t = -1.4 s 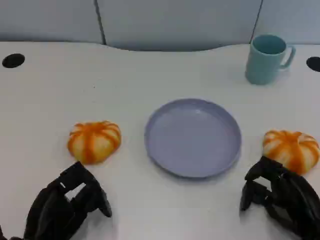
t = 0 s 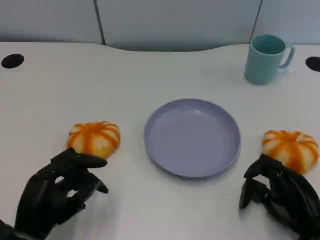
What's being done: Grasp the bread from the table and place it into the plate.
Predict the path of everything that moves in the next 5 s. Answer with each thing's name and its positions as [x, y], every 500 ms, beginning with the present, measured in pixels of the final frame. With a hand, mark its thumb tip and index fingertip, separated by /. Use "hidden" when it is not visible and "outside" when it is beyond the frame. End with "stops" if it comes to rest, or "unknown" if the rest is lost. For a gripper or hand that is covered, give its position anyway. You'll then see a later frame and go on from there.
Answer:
orange striped bread bun: [94, 142] [94, 142] [94, 142] [94, 142] [94, 142] [95, 142] [98, 140] [99, 135] [102, 130] [115, 116] [153, 102]
hand on the left: [106, 191]/[106, 163] [99, 181]/[105, 144] [91, 171]/[104, 125] [86, 161]/[104, 111] [93, 155]/[106, 115] [95, 154]/[106, 123] [96, 153]/[105, 124] [94, 152]/[104, 123] [96, 148]/[104, 118] [107, 136]/[117, 105] [141, 121]/[155, 89]
hand on the right: [247, 184]/[242, 208] [246, 183]/[240, 207] [245, 182]/[239, 207] [244, 182]/[238, 206] [244, 182]/[238, 207] [245, 184]/[239, 209] [245, 186]/[239, 211] [246, 187]/[241, 212] [246, 187]/[241, 212] [245, 188]/[240, 213] [244, 189]/[238, 214]

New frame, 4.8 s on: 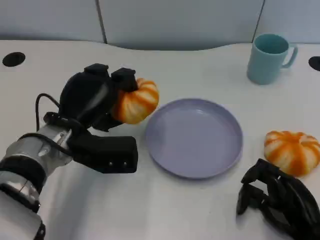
orange striped bread bun: [134, 101] [173, 114] [190, 122] [193, 136] [191, 145] stops
hand on the left: [123, 121]/[135, 89] [160, 129]/[179, 99] [176, 135]/[197, 107] [180, 137]/[203, 106] [186, 133]/[205, 95] [187, 127]/[199, 83] [163, 117]/[173, 75] [130, 144]/[142, 135] [104, 176]/[116, 202] [105, 184]/[115, 214] [105, 190]/[115, 220]
hand on the right: [245, 189]/[239, 214] [242, 191]/[236, 216] [240, 192]/[234, 217] [239, 192]/[232, 217] [238, 192]/[231, 217] [238, 192]/[232, 217] [240, 192]/[233, 216] [241, 192]/[235, 217] [242, 193]/[236, 217] [247, 191]/[241, 216] [252, 190]/[246, 215]

